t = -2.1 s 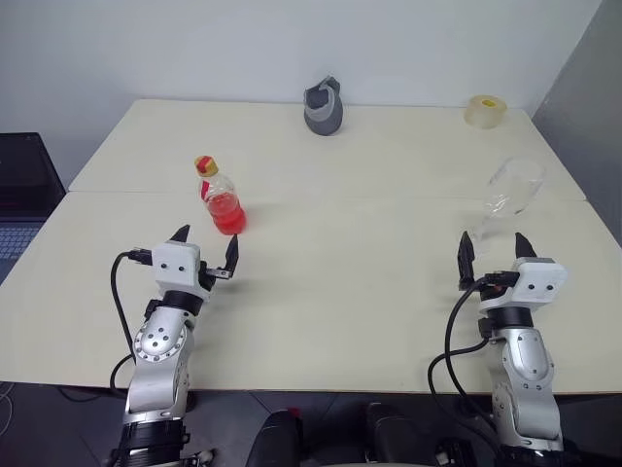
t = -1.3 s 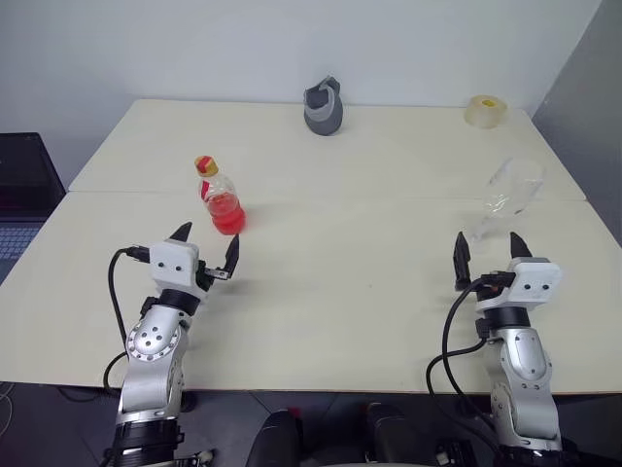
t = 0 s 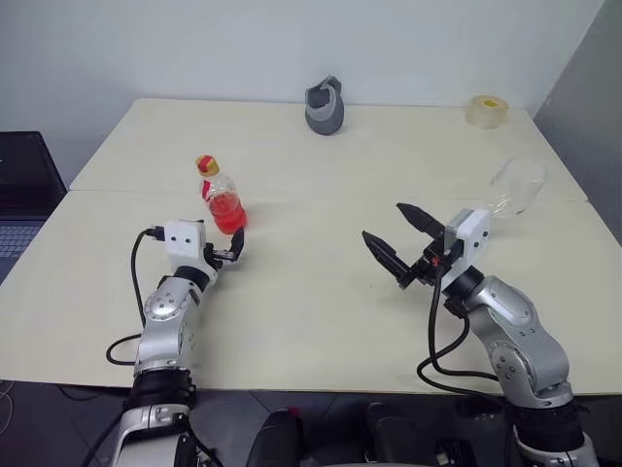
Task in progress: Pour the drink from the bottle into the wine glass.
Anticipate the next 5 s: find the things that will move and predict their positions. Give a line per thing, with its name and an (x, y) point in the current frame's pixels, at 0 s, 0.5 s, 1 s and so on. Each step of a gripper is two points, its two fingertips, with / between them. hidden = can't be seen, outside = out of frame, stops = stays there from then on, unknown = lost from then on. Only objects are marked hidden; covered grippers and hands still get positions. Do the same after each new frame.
plastic bottle of red drink: (221, 198) (223, 197) (234, 197) (275, 219) (332, 255) (336, 256) (341, 268) (347, 262) (351, 253) stops
yellow and red bottle cap: (205, 165) (209, 164) (225, 164) (273, 187) (338, 224) (342, 226) (344, 240) (351, 234) (355, 223) stops
left gripper: (201, 220)/(242, 227) (209, 199)/(252, 205) (219, 193)/(256, 200) (260, 211)/(291, 223) (322, 243)/(348, 265) (326, 243)/(353, 265) (332, 255)/(358, 277) (336, 250)/(362, 271) (339, 241)/(367, 260) stops
right gripper: (363, 231)/(397, 203) (355, 230)/(389, 201) (350, 242)/(381, 209) (338, 247)/(368, 209) (326, 242)/(355, 201) (328, 234)/(344, 212) (335, 251)/(338, 229) (342, 242)/(354, 218) (342, 227)/(369, 202) (336, 224)/(364, 200) (343, 223)/(357, 210)

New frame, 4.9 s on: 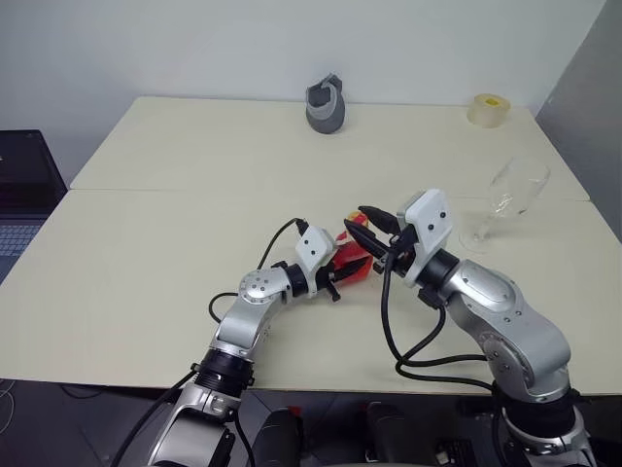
yellow and red bottle cap: (357, 222) (353, 234) (361, 234) (355, 217) (361, 218) stops
left gripper: (339, 239)/(368, 258) (339, 251)/(363, 272) (344, 250)/(371, 271) (336, 235)/(365, 253) (342, 236)/(371, 255) stops
right gripper: (344, 220)/(359, 207) (341, 237)/(351, 221) (363, 250)/(368, 224) (343, 227)/(376, 190) (347, 218)/(382, 184) (367, 239)/(396, 199) (343, 223)/(377, 192) (375, 221)/(410, 191) (357, 219)/(392, 186) (346, 218)/(381, 184) (349, 225)/(382, 191)

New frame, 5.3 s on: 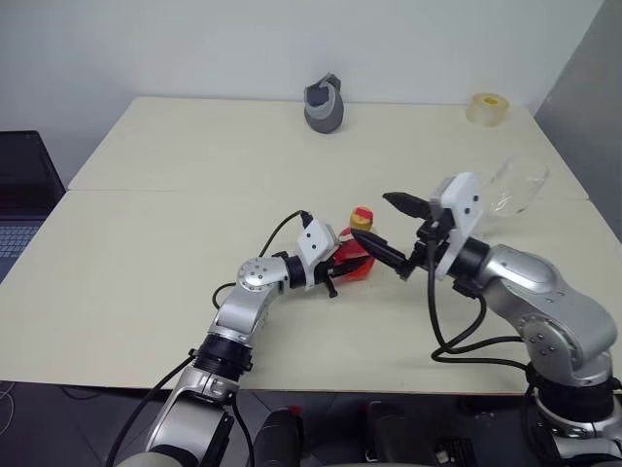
plastic bottle of red drink: (356, 248) (356, 248) (357, 246) (360, 249) (363, 254) (368, 271) (353, 251) (271, 216) (225, 199) (218, 197) (216, 197)
yellow and red bottle cap: (362, 218) (362, 217) (362, 215) (375, 218) (391, 224) (445, 286) (453, 299) (459, 302) (458, 302) hidden hidden
left gripper: (342, 236)/(370, 256) (342, 236)/(370, 256) (343, 235)/(372, 254) (346, 238)/(374, 258) (350, 242)/(377, 264) (362, 259)/(382, 284) (345, 241)/(368, 263) (256, 209)/(284, 222) (209, 195)/(242, 202) (194, 212)/(234, 218) (231, 219)/(267, 237)
right gripper: (350, 230)/(382, 196) (340, 225)/(364, 201) (344, 218)/(359, 202) (358, 222)/(371, 206) (374, 229)/(387, 211) (431, 284)/(446, 275) (443, 319)/(468, 297) (368, 277)/(392, 243) (317, 260)/(337, 219) (319, 273)/(339, 229) (372, 269)/(405, 243)

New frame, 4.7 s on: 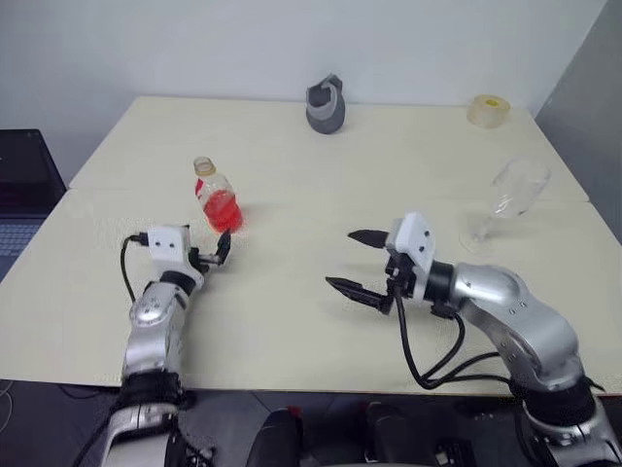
plastic bottle of red drink: (217, 197) (215, 197) (212, 197) (212, 197) (212, 197) (204, 200) (211, 197) stops
clear wine glass: (505, 199) (505, 199) (505, 199) (505, 199) (505, 198) (491, 193) (373, 184) (329, 204) (320, 208) stops
left gripper: (187, 225)/(229, 230) (260, 215)/(293, 242) (301, 213)/(322, 257) (314, 219)/(330, 264) (312, 222)/(328, 266) (289, 232)/(305, 275) (255, 238)/(274, 277) (246, 232)/(269, 272) (246, 221)/(272, 260) (254, 218)/(280, 257) (235, 218)/(269, 256)
right gripper: (326, 278)/(347, 234) (402, 263)/(444, 249) (440, 235)/(485, 232) (456, 219)/(498, 220) (466, 215)/(489, 216) (454, 212)/(472, 211) (344, 208)/(356, 204) (314, 226)/(328, 221) (308, 235)/(330, 225) (315, 253)/(342, 229) (338, 263)/(364, 233)

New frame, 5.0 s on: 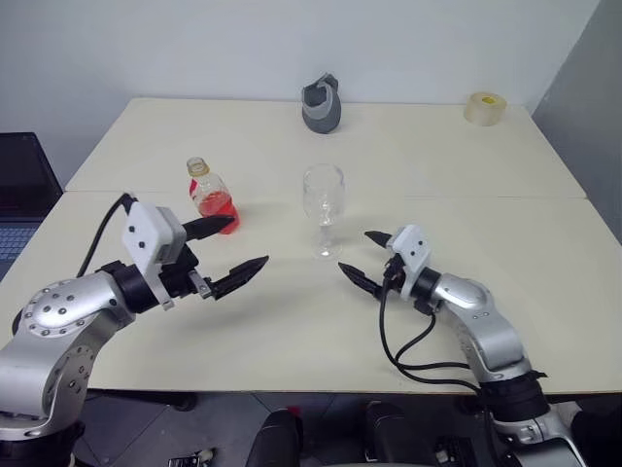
plastic bottle of red drink: (214, 197) (214, 197) (214, 197) (214, 197) (215, 197) (227, 196) (256, 173) (283, 143) (284, 140) (289, 138) (295, 136)
left gripper: (235, 218)/(269, 256) (214, 209)/(256, 244) (168, 234)/(217, 245) (175, 218)/(218, 224) (196, 201)/(234, 211) (212, 193)/(246, 203) (239, 166)/(268, 180) (262, 141)/(282, 157) (271, 149)/(283, 134) (278, 150)/(287, 121) (282, 147)/(293, 117)
right gripper: (338, 263)/(364, 233) (349, 270)/(371, 233) (355, 266)/(372, 218) (351, 270)/(367, 220) (350, 265)/(369, 215) (353, 258)/(379, 211) (345, 249)/(377, 205) (328, 248)/(362, 210) (331, 255)/(365, 218) (334, 259)/(369, 223) (344, 254)/(383, 220)

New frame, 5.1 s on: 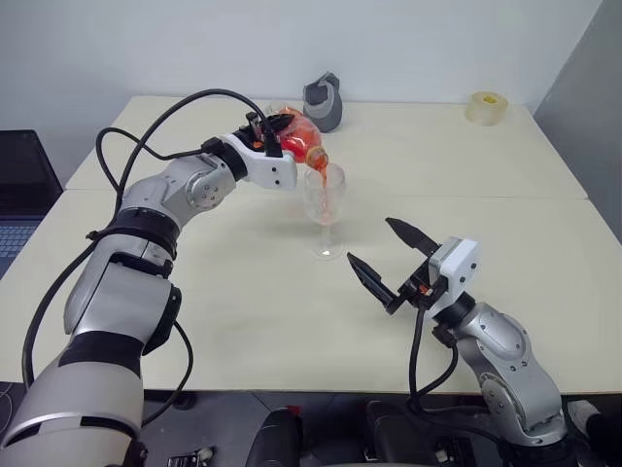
plastic bottle of red drink: (296, 135) (294, 133) (293, 133) (291, 132) (291, 131) (291, 130) (293, 131) (297, 134) (300, 138) (257, 155) (207, 189)
left gripper: (283, 146)/(294, 116) (281, 144)/(292, 113) (280, 144)/(290, 112) (279, 143)/(288, 112) (278, 142)/(289, 111) (279, 140)/(290, 109) (281, 142)/(292, 111) (285, 146)/(294, 115) (289, 149)/(296, 119) (246, 163)/(254, 147) (188, 185)/(222, 189)
right gripper: (347, 253)/(386, 219) (346, 255)/(384, 221) (346, 255)/(384, 221) (346, 255)/(383, 221) (346, 256)/(383, 223) (346, 258)/(384, 225) (346, 257)/(384, 225) (345, 256)/(383, 223) (345, 254)/(383, 221) (337, 267)/(366, 226) (329, 276)/(352, 229)

